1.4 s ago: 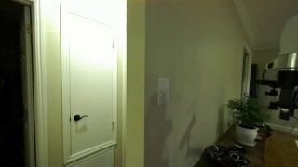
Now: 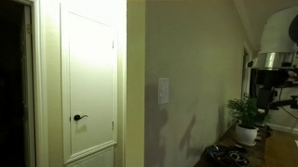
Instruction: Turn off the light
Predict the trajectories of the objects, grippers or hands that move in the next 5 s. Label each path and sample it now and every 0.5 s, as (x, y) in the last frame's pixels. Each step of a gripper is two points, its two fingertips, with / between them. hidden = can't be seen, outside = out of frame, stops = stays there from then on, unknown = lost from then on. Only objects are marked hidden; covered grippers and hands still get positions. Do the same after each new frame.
gripper: (264, 115)/(261, 120) (237, 116)/(231, 121) (232, 116)/(224, 121) (220, 116)/(212, 120) (199, 107)/(190, 110) (182, 103)/(177, 104) (170, 99)/(170, 99) (165, 98)/(165, 98) (171, 102)/(169, 102) (198, 114)/(193, 116) (218, 123)/(211, 127)

